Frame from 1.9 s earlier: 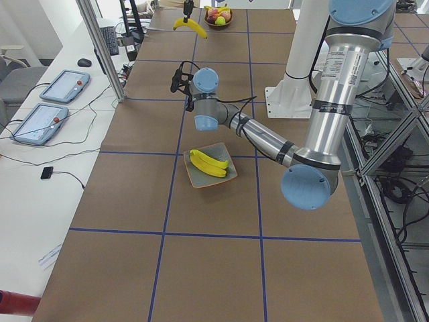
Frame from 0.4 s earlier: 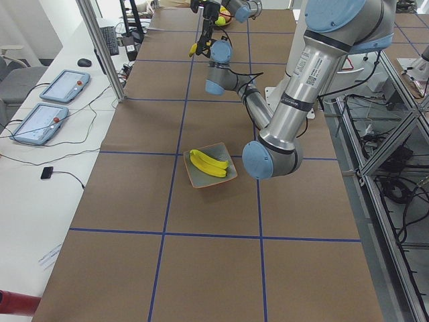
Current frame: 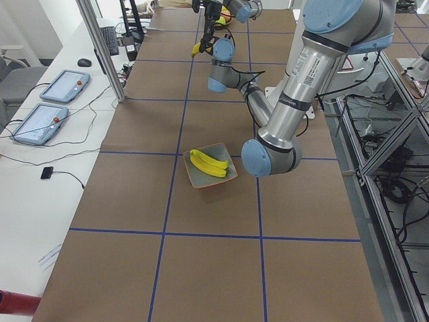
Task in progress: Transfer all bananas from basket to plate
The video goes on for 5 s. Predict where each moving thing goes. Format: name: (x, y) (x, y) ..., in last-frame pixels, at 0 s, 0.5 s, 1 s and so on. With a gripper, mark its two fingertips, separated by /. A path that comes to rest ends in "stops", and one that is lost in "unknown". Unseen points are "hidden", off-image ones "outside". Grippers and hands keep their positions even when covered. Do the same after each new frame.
curved yellow banana: (206, 48) (206, 51) (207, 57) (207, 84) (208, 110) (209, 135) (209, 141) (210, 146) stops
robot's left gripper: (218, 60)/(225, 43) (221, 55)/(224, 47) (220, 62)/(223, 54) (222, 94)/(224, 86) (224, 130)/(227, 123) (222, 145)/(226, 139) (217, 155)/(225, 146) (207, 157)/(219, 144) (199, 150)/(210, 135) (197, 148)/(208, 133) (196, 147)/(207, 131)
robot's right gripper: (207, 46)/(208, 48) (208, 45)/(208, 47) (202, 35)/(203, 40) (192, 35)/(194, 35) (191, 30)/(191, 26) (193, 20)/(192, 16) (193, 17)/(192, 13) (193, 16)/(191, 11) (196, 12)/(194, 7) (204, 5)/outside (205, 0)/outside

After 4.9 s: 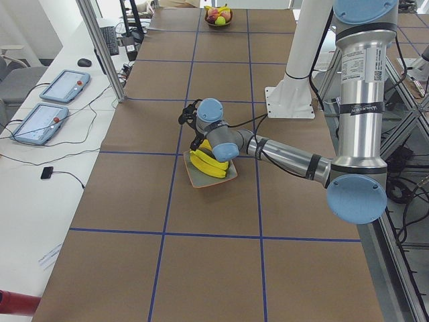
robot's right gripper: (206, 1)/outside (206, 3)/outside (207, 5)/outside (206, 5)/outside (205, 10)/(205, 4) (206, 9)/(206, 3) (206, 10)/(206, 6) (206, 11)/(206, 7) (206, 10)/(205, 7) (203, 6)/(203, 3) outside

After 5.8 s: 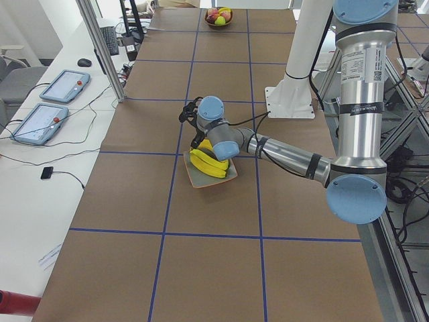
long yellow banana: hidden hidden (174, 9) (176, 22) (179, 39) (192, 47) (206, 54) (218, 60) (218, 59) (218, 57) (216, 67)
robot's left gripper: (196, 144)/(208, 129) (196, 146)/(207, 131) (194, 138)/(203, 121) (190, 125)/(198, 108) (187, 100)/(191, 81) (191, 81)/(193, 62) (197, 76)/(200, 57) (206, 74)/(210, 55) (212, 72)/(215, 55) (213, 66)/(215, 57) (213, 69)/(215, 60)
robot's right gripper: outside outside outside (162, 13)/(165, 13) (170, 37)/(174, 38) (184, 50)/(187, 51) (195, 54)/(198, 55) (198, 54)/(201, 56) (199, 52)/(202, 54) (199, 52)/(202, 54) (198, 38)/(203, 44)

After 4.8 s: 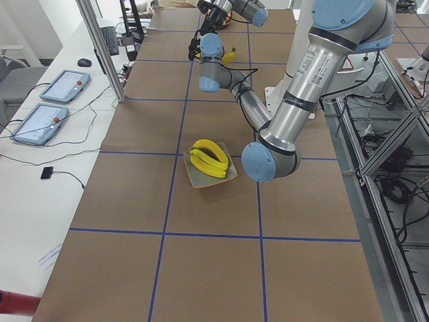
long yellow banana: (218, 56) (214, 82) (211, 108) (209, 132) (207, 152) (205, 164) (204, 167) stops
robot's left gripper: (213, 67)/(215, 58) (211, 78)/(212, 70) (208, 112)/(211, 104) (207, 138)/(213, 132) (199, 152)/(207, 149) (190, 161)/(199, 160) (189, 161)/(198, 161) (191, 159)/(204, 157) (192, 153)/(210, 149) (193, 143)/(209, 133) (179, 155)/(192, 141)
robot's right gripper: (200, 44)/(204, 49) (193, 35)/(198, 40) (187, 30)/(191, 30) (188, 22)/(190, 19) (189, 17)/(190, 14) (190, 15)/(191, 11) (189, 14)/(190, 10) (188, 14)/(190, 10) (189, 13)/(190, 10) (189, 9)/(190, 6) (194, 6)/outside

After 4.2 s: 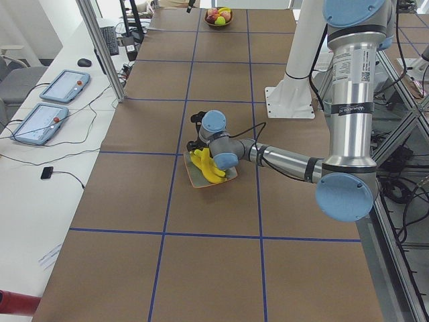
robot's left gripper: (194, 146)/(212, 140) (187, 147)/(200, 134) (173, 167)/(187, 152) (172, 201)/(188, 184) (191, 251)/(203, 226) (197, 253)/(206, 228) (195, 250)/(204, 224) (192, 247)/(202, 222) (192, 247)/(202, 222) (193, 248)/(203, 223) (201, 254)/(210, 228)
robot's right gripper: (188, 11)/(190, 8) (190, 8)/(190, 3) (198, 2)/outside outside (212, 4)/outside stops

